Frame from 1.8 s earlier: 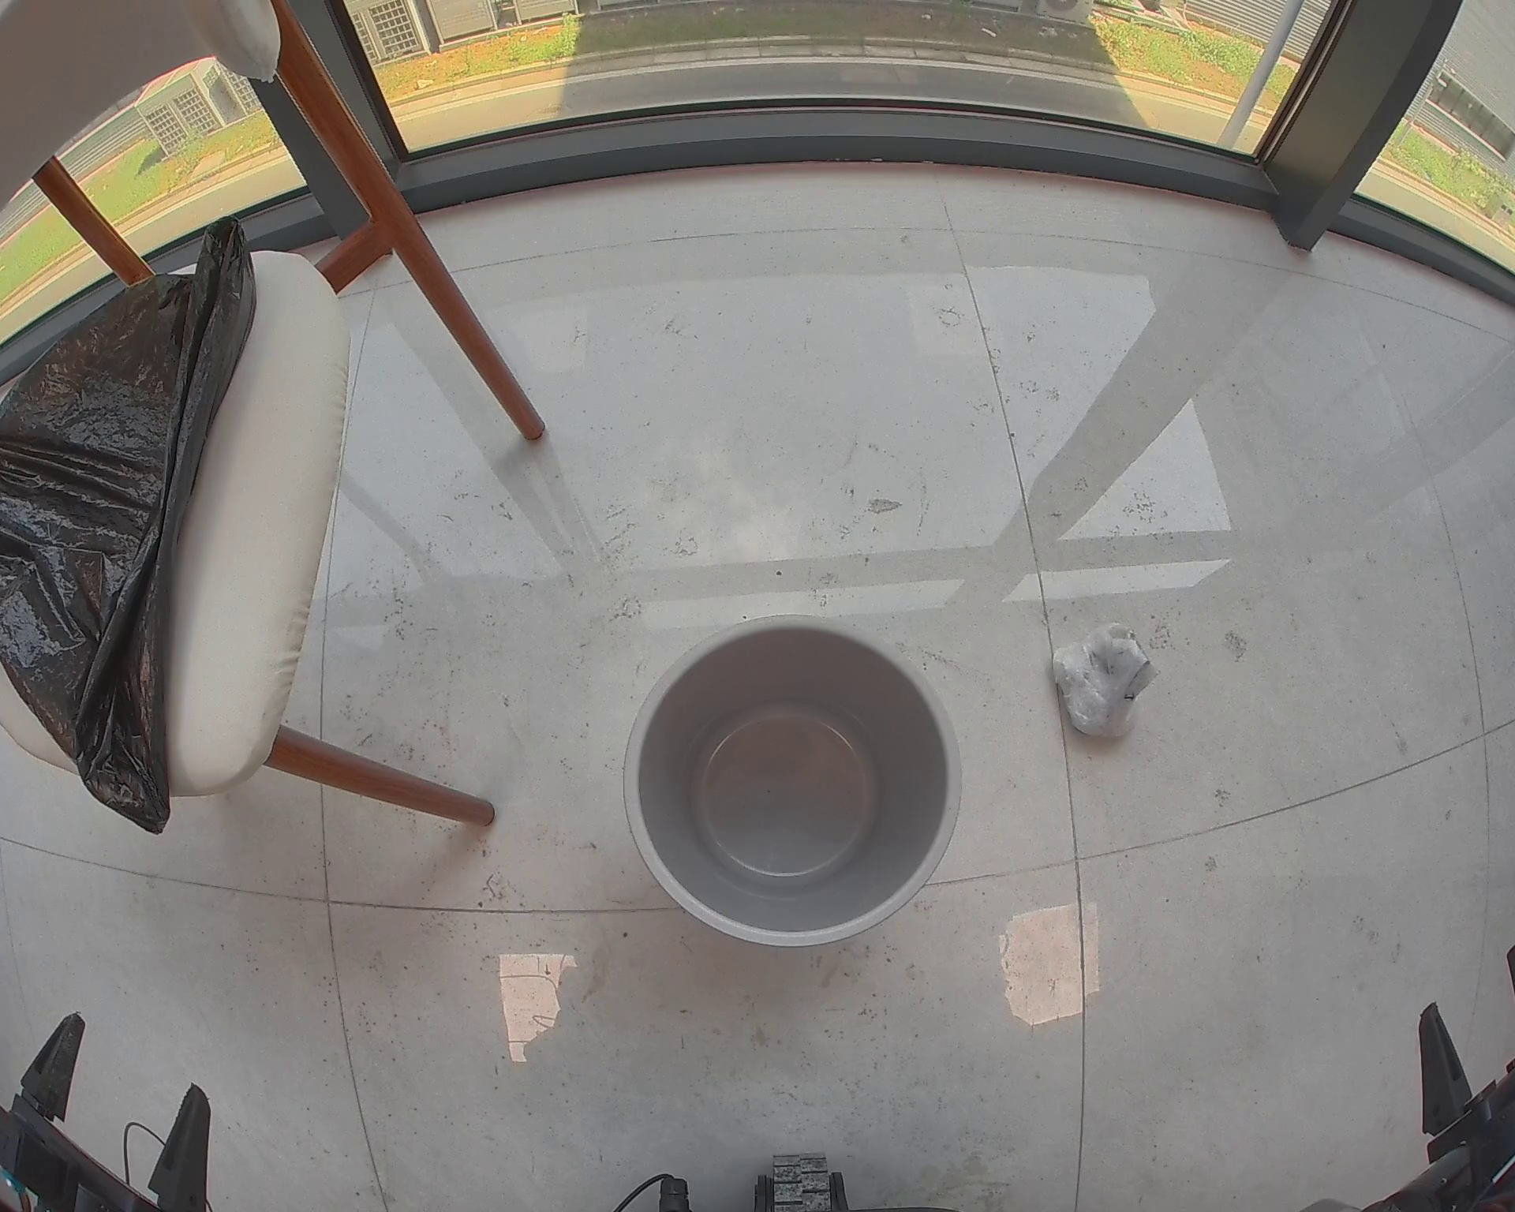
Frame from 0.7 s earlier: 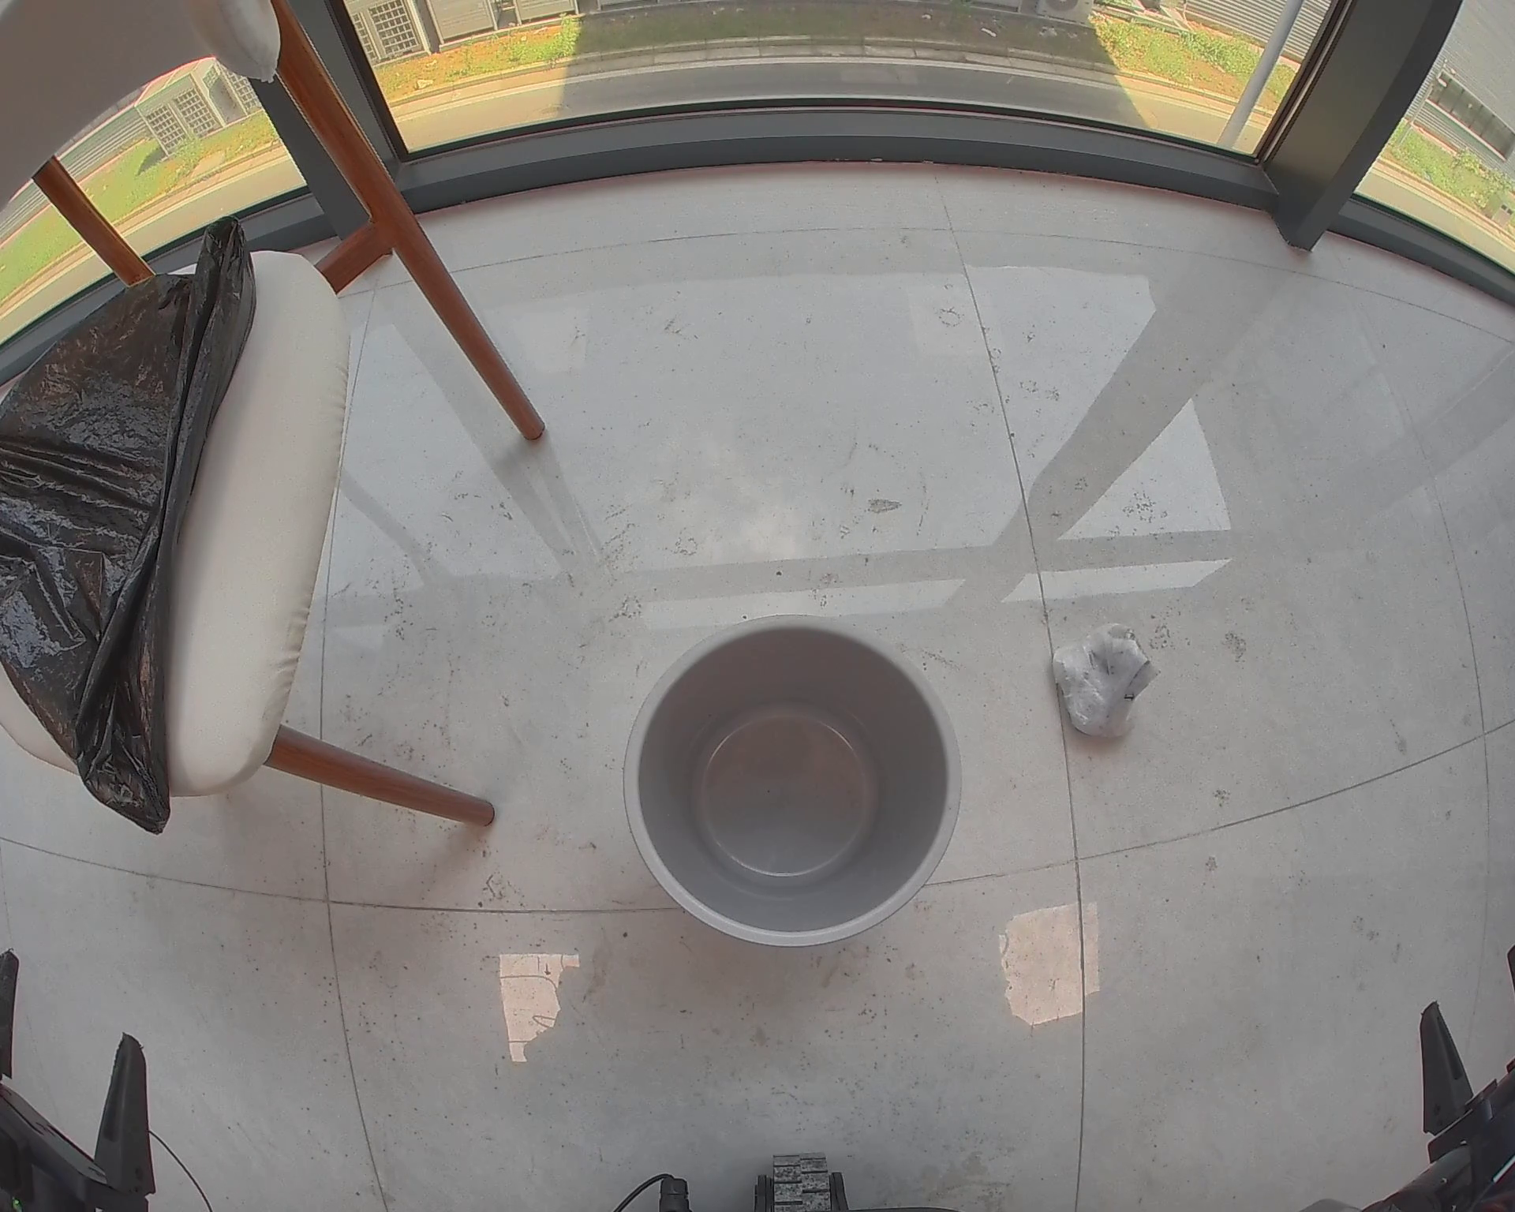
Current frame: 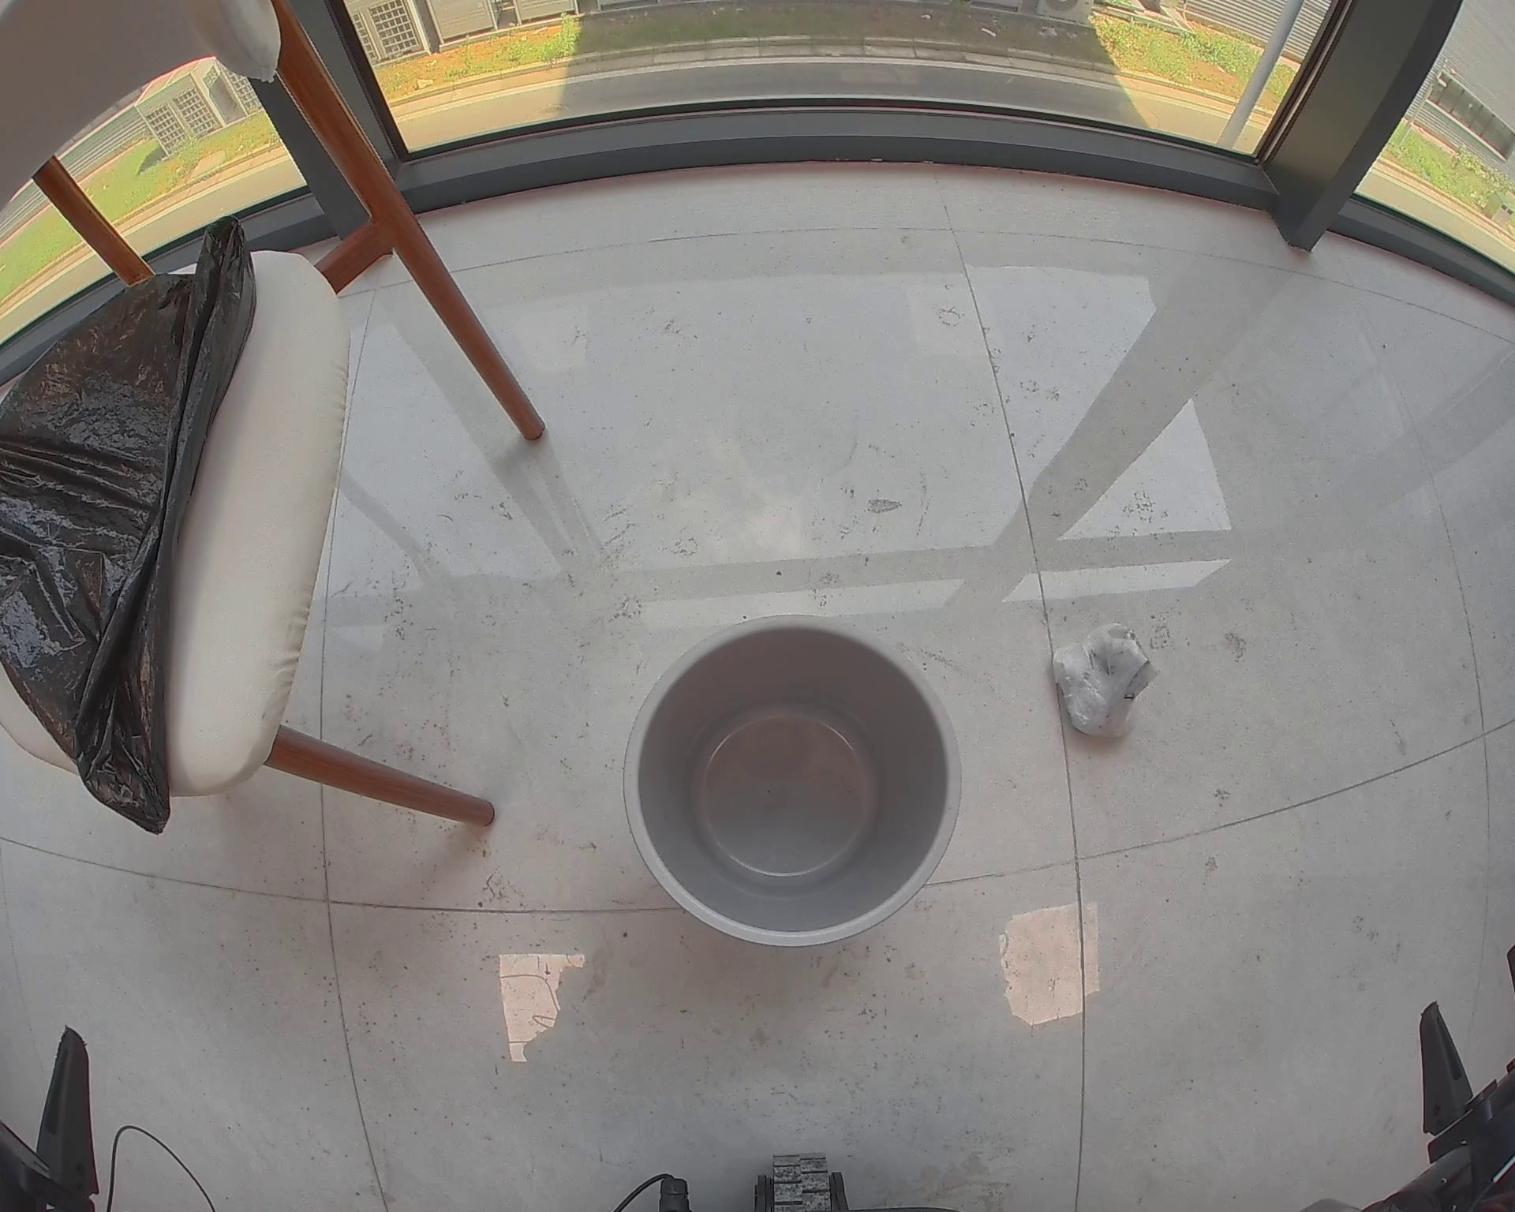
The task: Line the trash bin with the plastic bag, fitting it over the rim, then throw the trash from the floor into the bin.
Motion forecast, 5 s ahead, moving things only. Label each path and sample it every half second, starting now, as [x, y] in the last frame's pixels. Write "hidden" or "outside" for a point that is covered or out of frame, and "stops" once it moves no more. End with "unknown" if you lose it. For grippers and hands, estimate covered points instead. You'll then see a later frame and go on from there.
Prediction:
black plastic bag: [109, 502] [109, 502] [109, 502] [109, 502] [109, 502] [109, 502] [109, 502] [109, 502] [109, 506] [147, 530] [195, 559]
robot's left gripper: [4, 1027] outside outside outside [49, 534] [104, 503] [145, 470] [171, 462] [174, 467] [219, 484] [281, 548]

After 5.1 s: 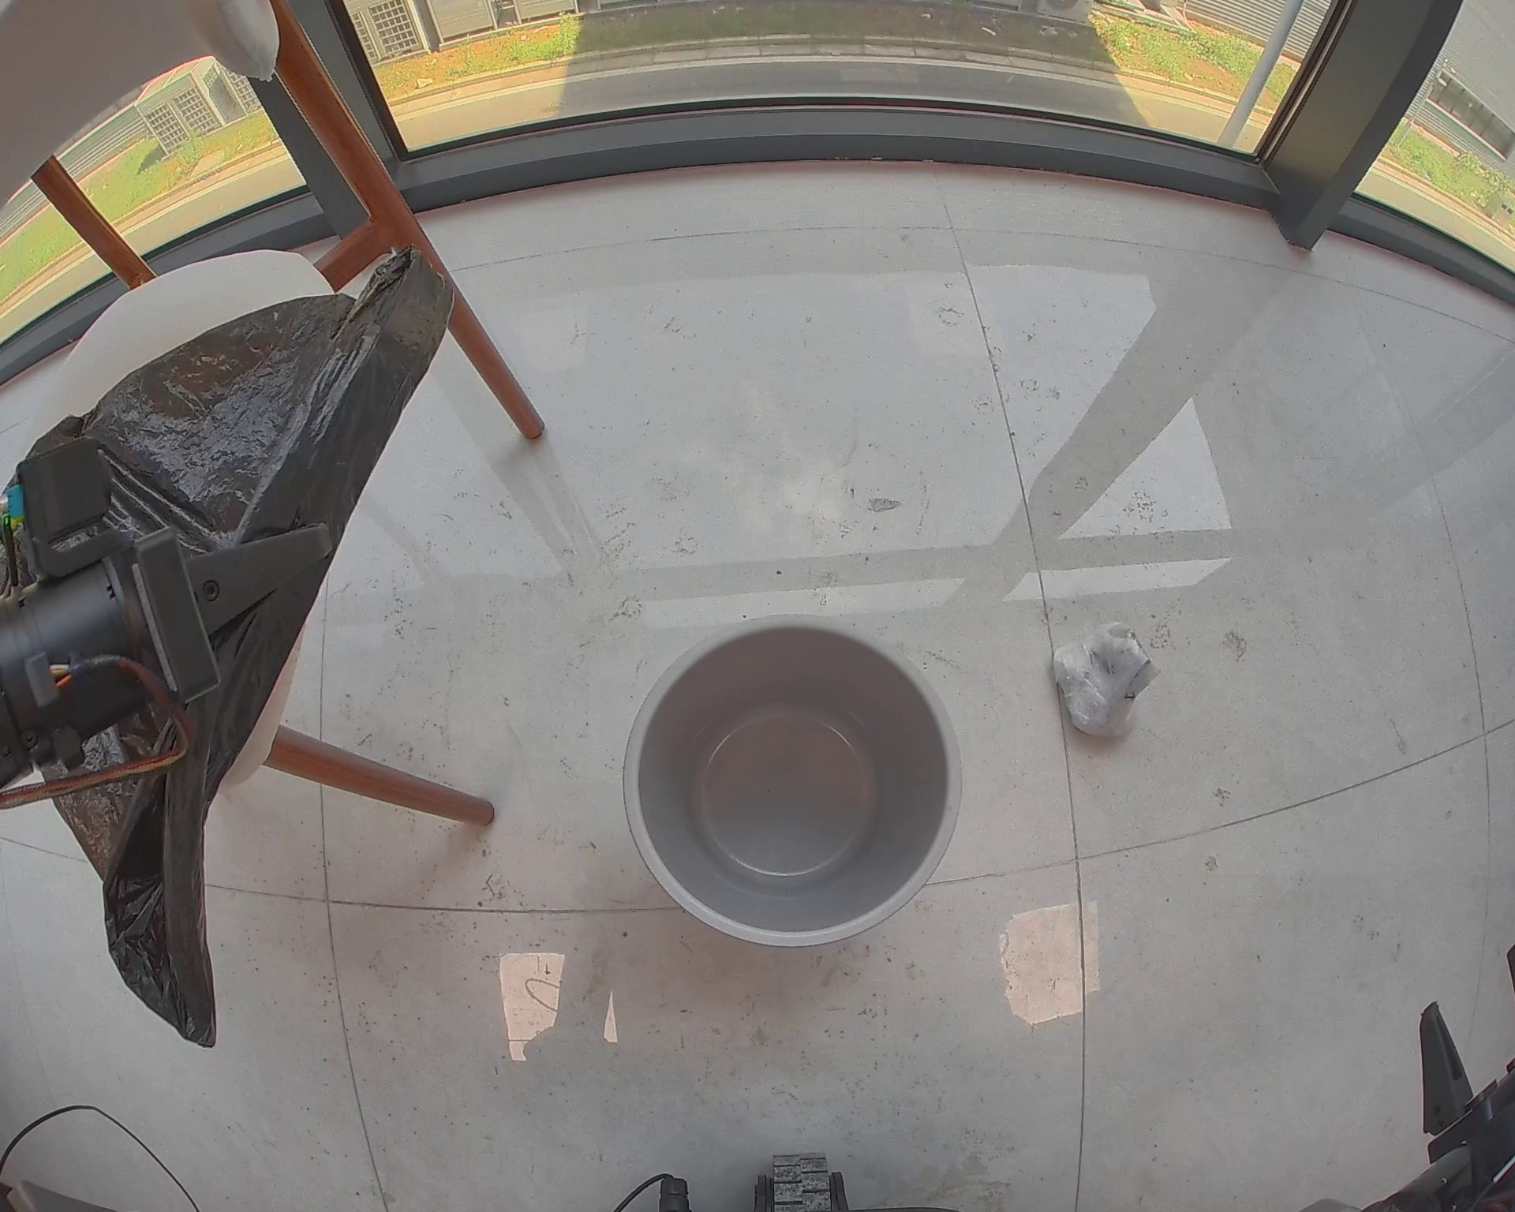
black plastic bag: [201, 563] [197, 557] [298, 541] [429, 511] [696, 736] [940, 942] [968, 898] [825, 765] [772, 715] [778, 715] [790, 722]
robot's left gripper: [275, 554] [235, 569] [322, 624] [429, 605] [615, 942] [689, 1146] [699, 1104] [635, 818] [708, 734] [742, 725] [735, 732]

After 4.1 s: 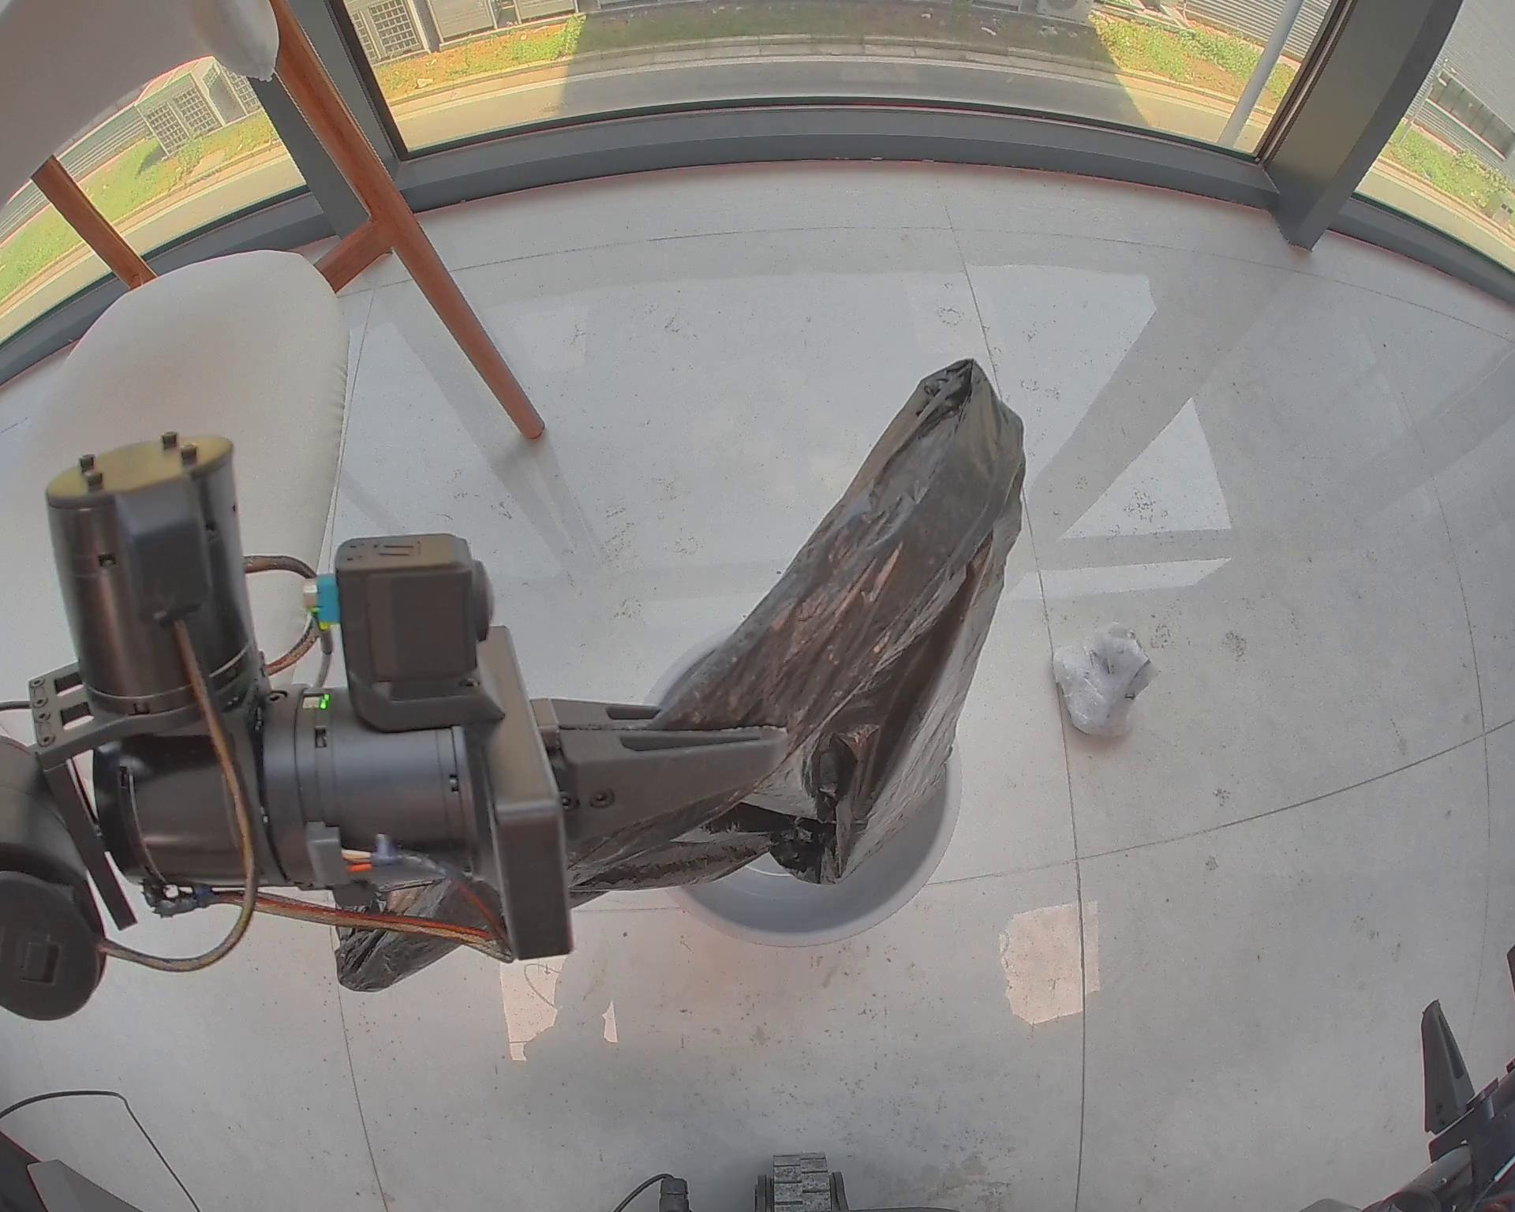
black plastic bag: [769, 710] [781, 717] [793, 724] [805, 731] [809, 733] [817, 743] [829, 762] [829, 774] [819, 769] [833, 786] [845, 793]
robot's left gripper: [711, 742] [753, 715] [736, 736] [743, 754] [747, 759] [757, 773] [765, 806] [756, 830] [742, 823] [765, 844] [774, 869]
robot's right gripper: [1484, 1011] [1484, 1011] [1484, 1011] [1483, 1012] [1508, 978] [1471, 906] [1387, 829] [1278, 798] [1156, 787] [1059, 703] [1047, 698]

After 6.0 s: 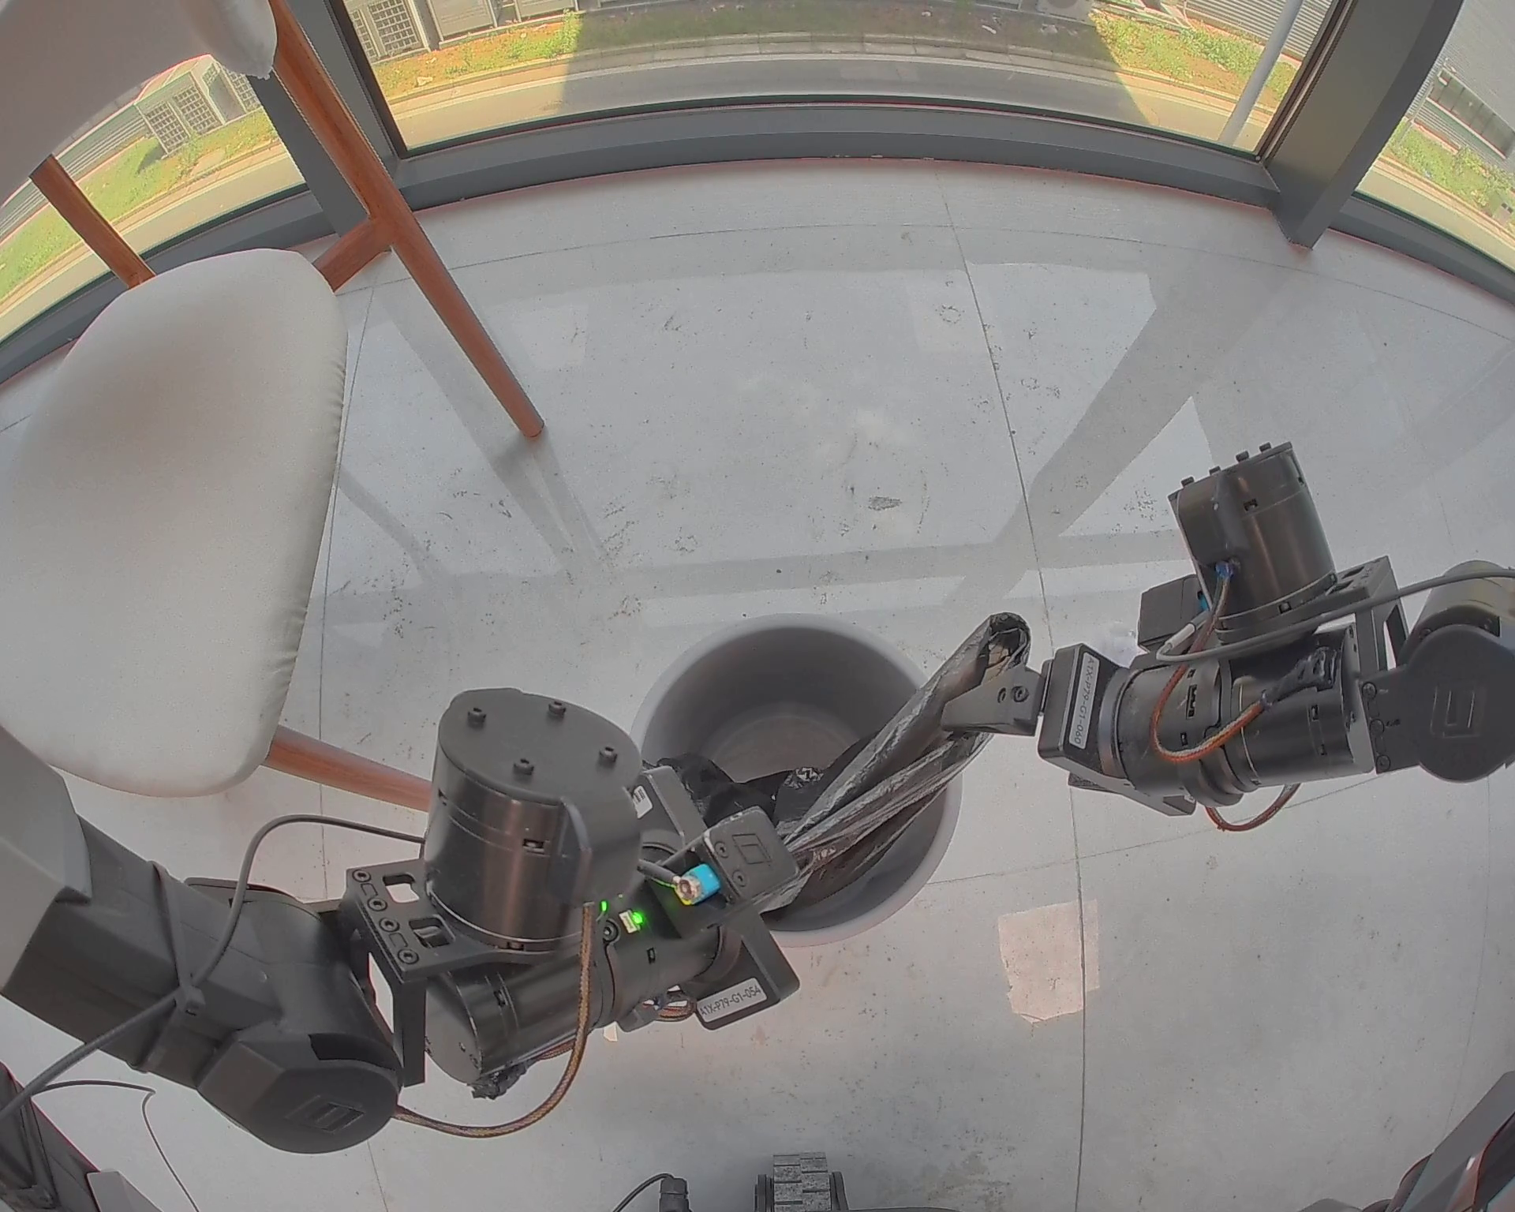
black plastic bag: [845, 793] [847, 795] [845, 795] [844, 784] [846, 795] [847, 827] [841, 834] [830, 835] [821, 838] [814, 805] [808, 775]
robot's left gripper: [770, 859] [766, 852] [767, 852] [751, 836] [782, 846] [795, 867] [820, 873] [810, 842] [802, 860] [785, 768] [767, 579]
robot's right gripper: [1041, 753] [1021, 772] [1015, 771] [956, 739] [1009, 752] [1020, 796] [1020, 797] [1018, 786] [1018, 781] [1018, 761] [995, 702]

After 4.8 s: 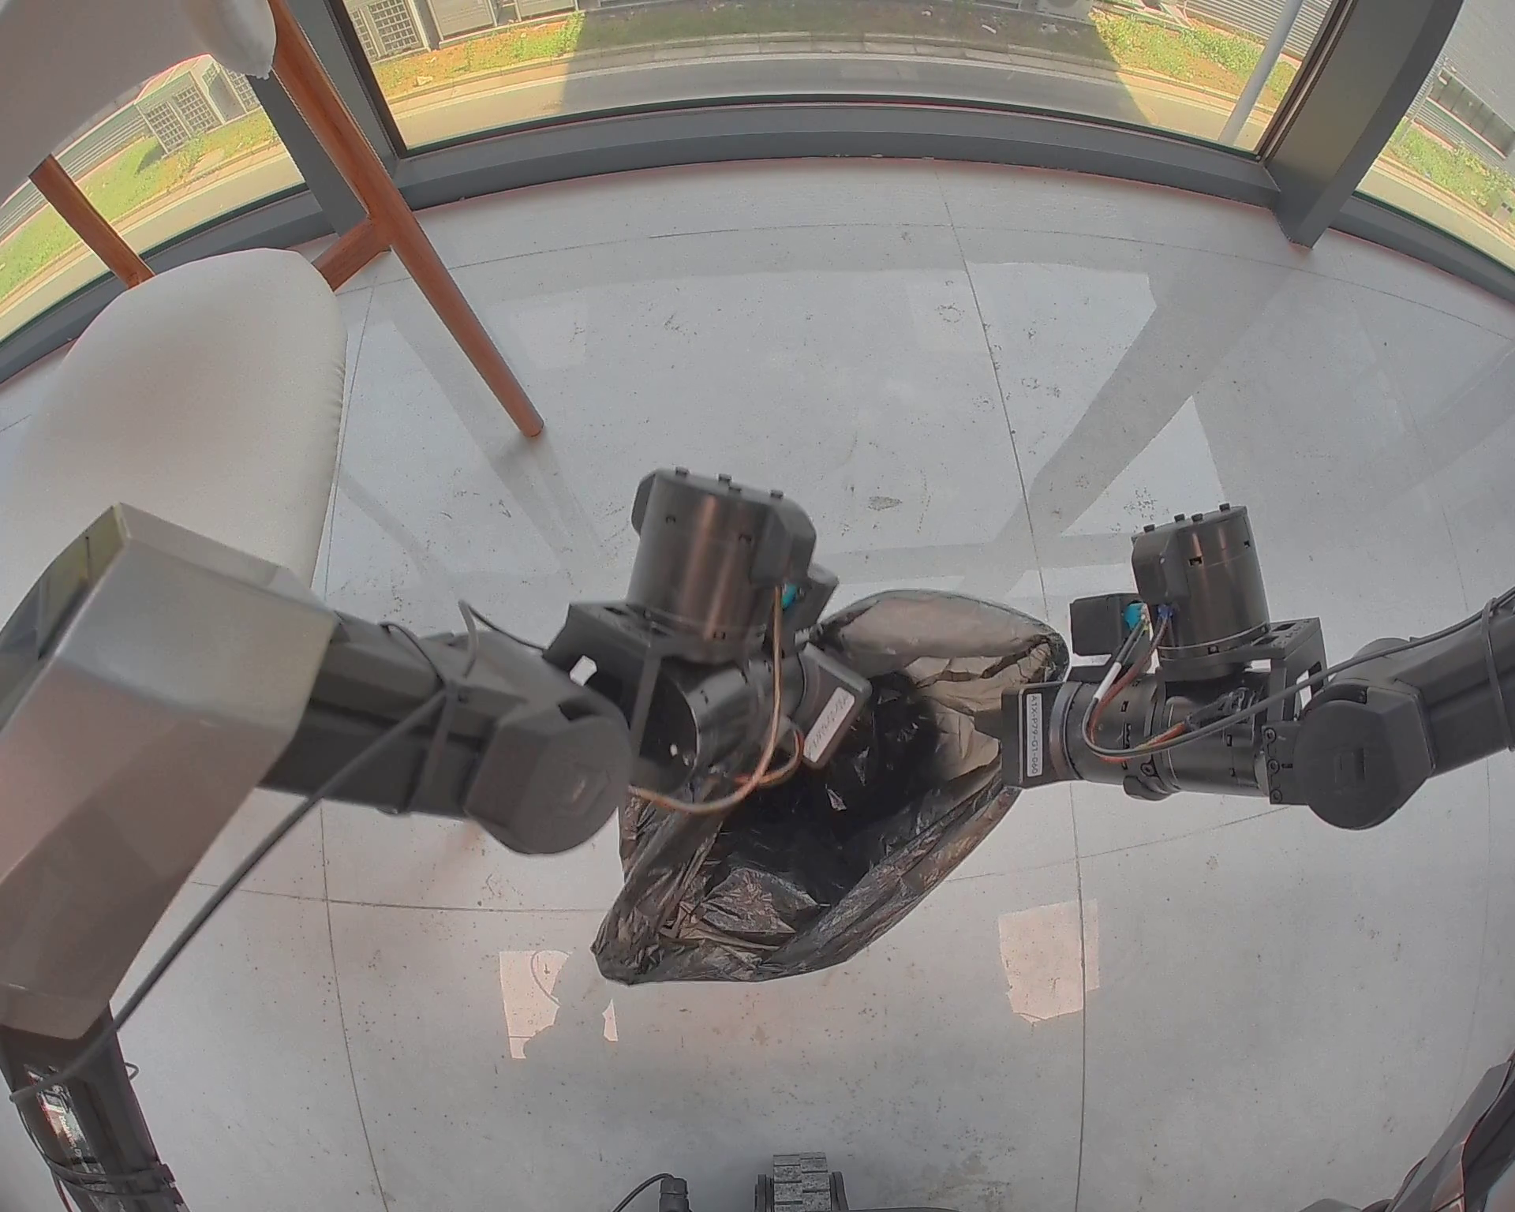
black plastic bag: [810, 786] [805, 759] [800, 734] [805, 739] [805, 741] [802, 757] [799, 774] [795, 791] [797, 769] [799, 747] [801, 739]
robot's left gripper: [794, 656] [737, 547] [745, 543] [747, 564] [747, 565] [740, 566] [723, 594] [717, 590] [725, 548] [721, 524] [702, 520]
robot's right gripper: [1005, 730] [1017, 691] [1040, 702] [1024, 767] [998, 795] [976, 786] [994, 821] [1010, 843] [1041, 795] [1057, 755] [1124, 755]

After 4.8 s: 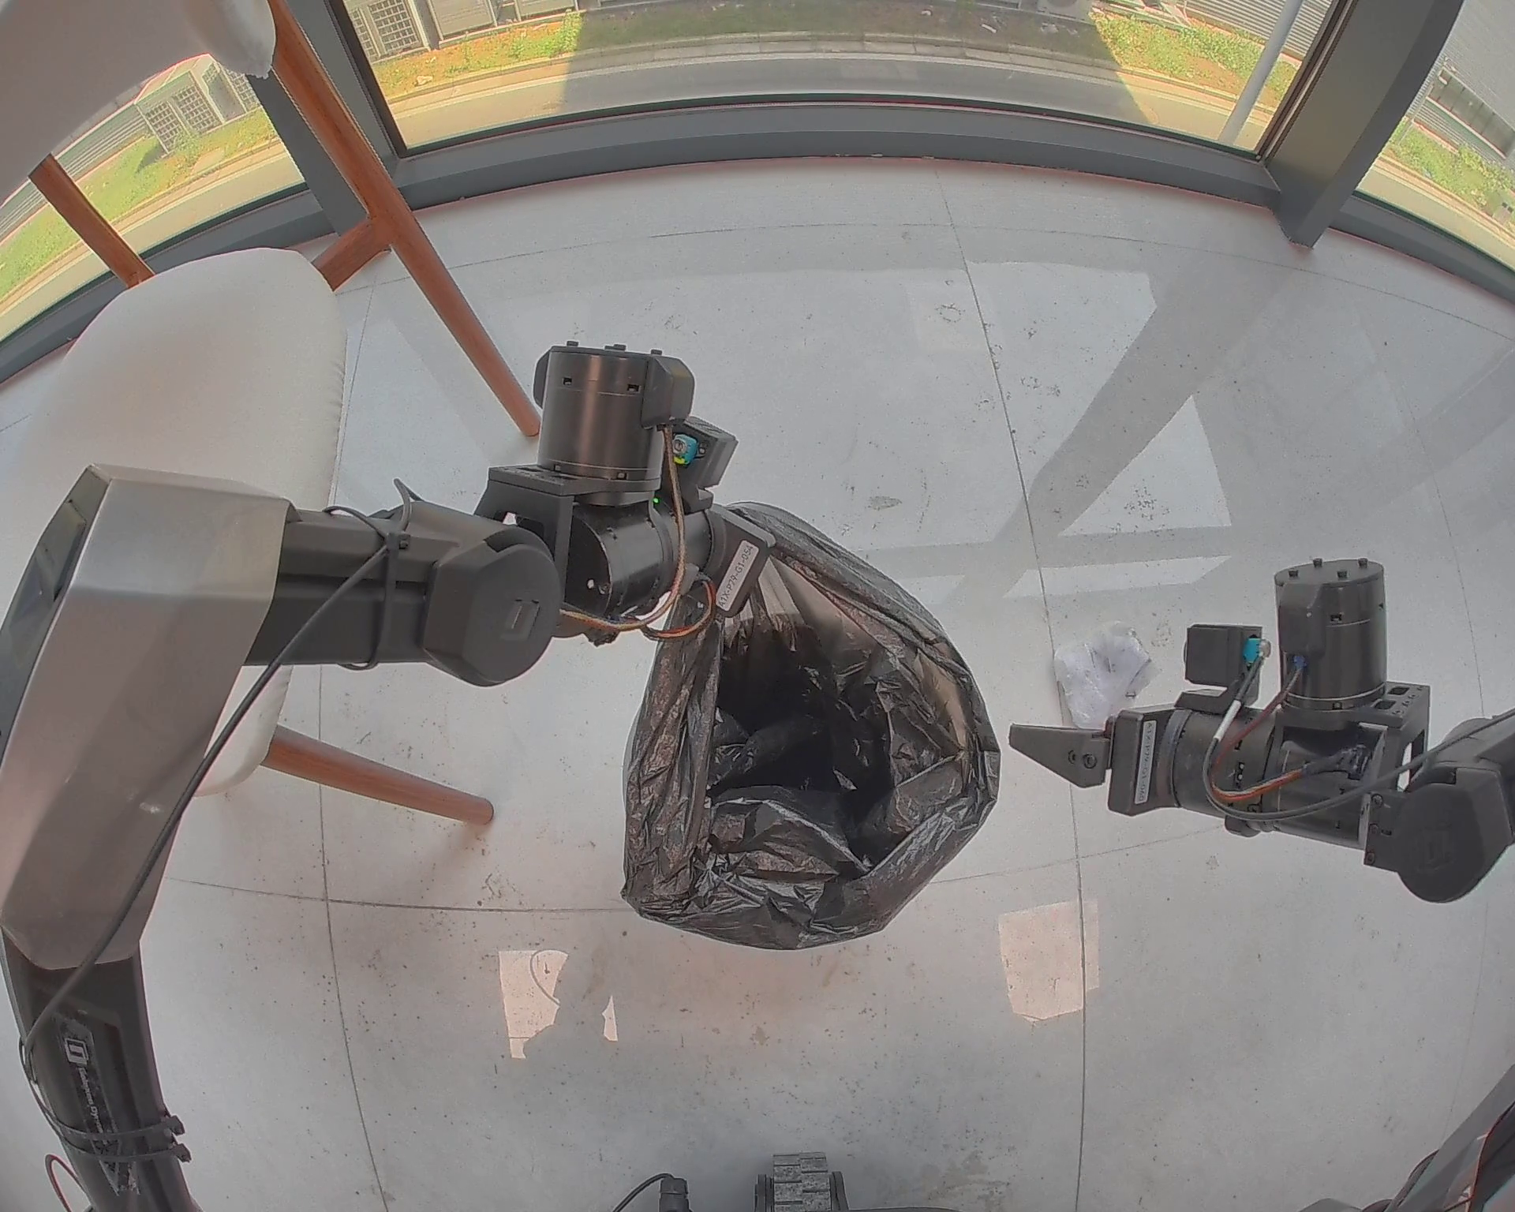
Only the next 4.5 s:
black plastic bag: [800, 734] [803, 747] [805, 753] [801, 757] [792, 758] [790, 761] [793, 768] [797, 774] [800, 798] [802, 833]
robot's left gripper: [710, 521] [682, 540] [659, 646] [646, 662] [614, 635] [600, 624] [580, 605] [545, 586] [489, 516] [455, 502]
robot's right gripper: [1095, 741] [1155, 746] [1160, 754] [1161, 757] [1163, 759] [1166, 758] [1204, 745] [1257, 725] [1210, 710] [1201, 740]

